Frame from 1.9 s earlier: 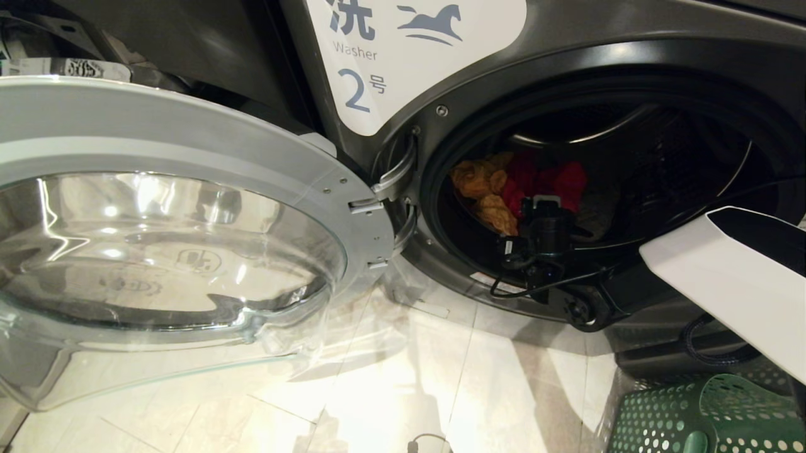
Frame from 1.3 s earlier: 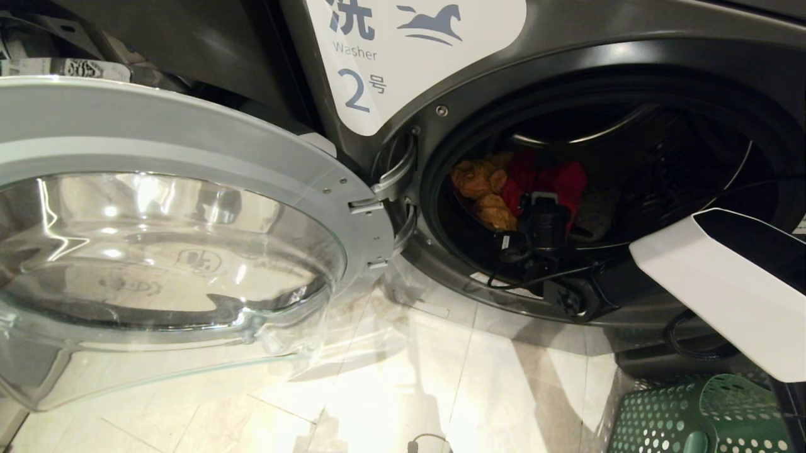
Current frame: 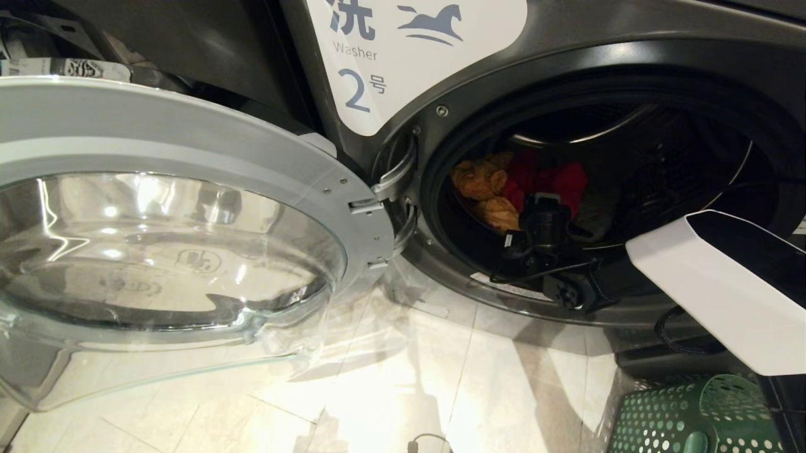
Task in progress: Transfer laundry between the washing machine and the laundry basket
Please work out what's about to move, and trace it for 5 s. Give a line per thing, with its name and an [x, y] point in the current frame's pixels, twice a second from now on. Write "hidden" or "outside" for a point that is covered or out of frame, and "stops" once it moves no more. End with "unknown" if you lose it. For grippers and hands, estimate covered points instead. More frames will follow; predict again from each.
yellow shirt: [486, 193] [489, 194] [496, 203] [529, 212] [561, 221] [593, 243] [625, 266] [650, 289] [649, 310] [658, 325] [664, 327]
red shirt: [544, 190] [544, 188] [542, 194] [565, 213] [589, 233] [615, 269] [641, 308] [667, 340] [689, 342] [695, 322] [685, 301]
robot's right gripper: [532, 235] [533, 222] [535, 236] [578, 234] [654, 237] [765, 243] outside outside stops

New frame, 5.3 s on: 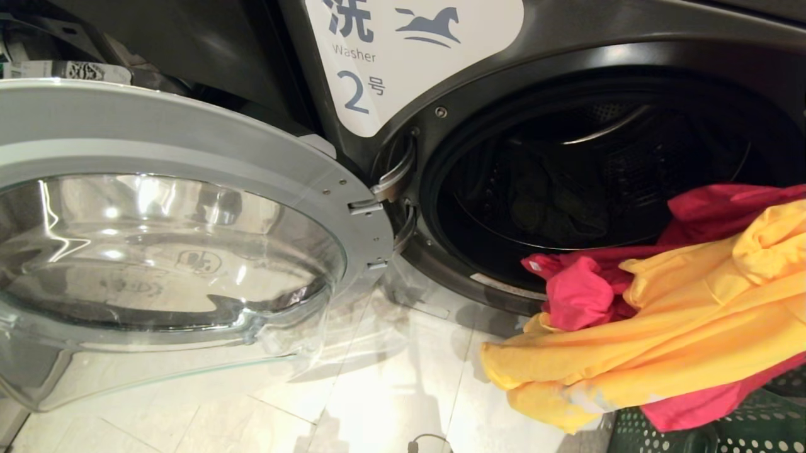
yellow shirt: [661, 325] [655, 301] [650, 287] [654, 293] [658, 299] [681, 336] [688, 354] [684, 360] [688, 366] [686, 364] [676, 348]
red shirt: [681, 299] [682, 299] [669, 284] [671, 281] [672, 277] [676, 304] [674, 316] [668, 319] [679, 327] [690, 346] [694, 342]
green perforated laundry basket: [709, 416] [709, 416] [709, 416] [707, 421] [705, 425] hidden hidden hidden [565, 381] stops

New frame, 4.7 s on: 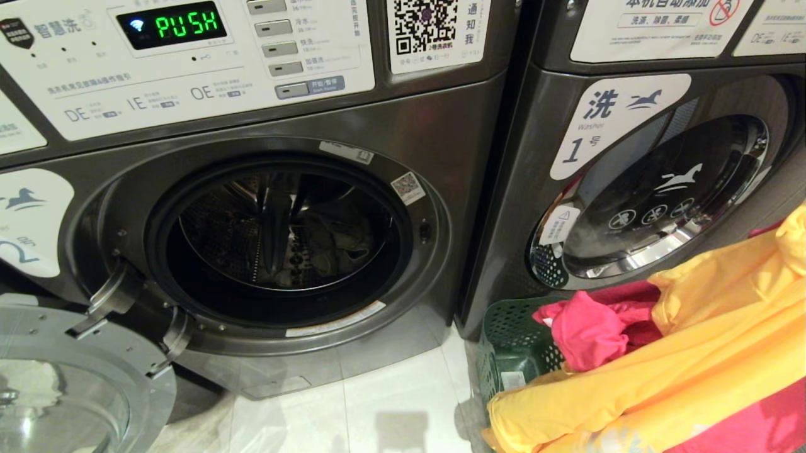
yellow shirt: [680, 360] [673, 337] [665, 314] [664, 288] [667, 260] [662, 301] [581, 373] [521, 414] stops
red shirt: [690, 357] [698, 329] [706, 301] [712, 290] [718, 292] [714, 330] [637, 374] [581, 398] stops
robot's right gripper: outside outside outside outside outside outside outside outside outside outside [793, 295]

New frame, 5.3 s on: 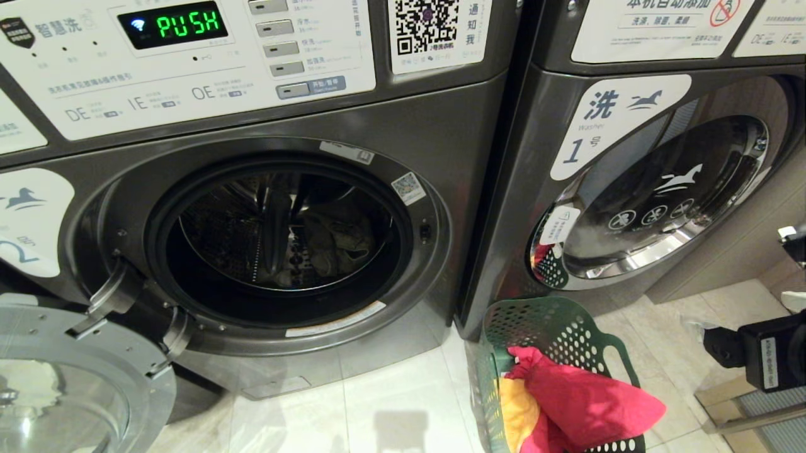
robot's right gripper: [769, 315] outside outside [740, 448] [693, 421] [673, 413] [660, 412] [648, 404] [660, 413] stops

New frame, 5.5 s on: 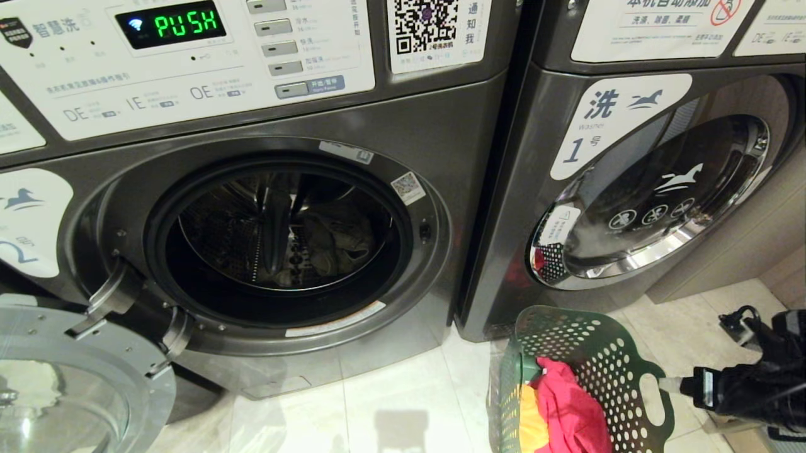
yellow shirt: [534, 419] [534, 419] [534, 419] [535, 419] [553, 420] [570, 422] [583, 423] [583, 423] [583, 423] [607, 434] hidden
red shirt: [570, 409] [570, 409] [570, 409] [572, 409] [587, 410] [603, 411] [615, 411] [615, 411] [615, 411] [636, 421] [658, 430]
green perforated laundry basket: [583, 383] [583, 383] [583, 383] [584, 383] [601, 383] [617, 383] [630, 384] [630, 384] [630, 384] [656, 394] [681, 403]
robot's right gripper: [698, 393] [742, 411] outside outside stops

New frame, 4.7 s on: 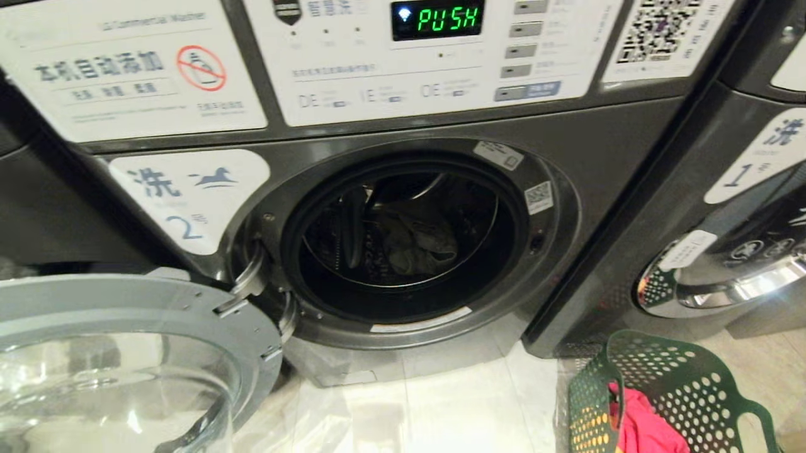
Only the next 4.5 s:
red shirt: [645, 425] [665, 432] hidden hidden hidden hidden hidden hidden hidden hidden
green perforated laundry basket: [666, 398] [689, 406] [731, 433] hidden hidden hidden hidden hidden hidden hidden

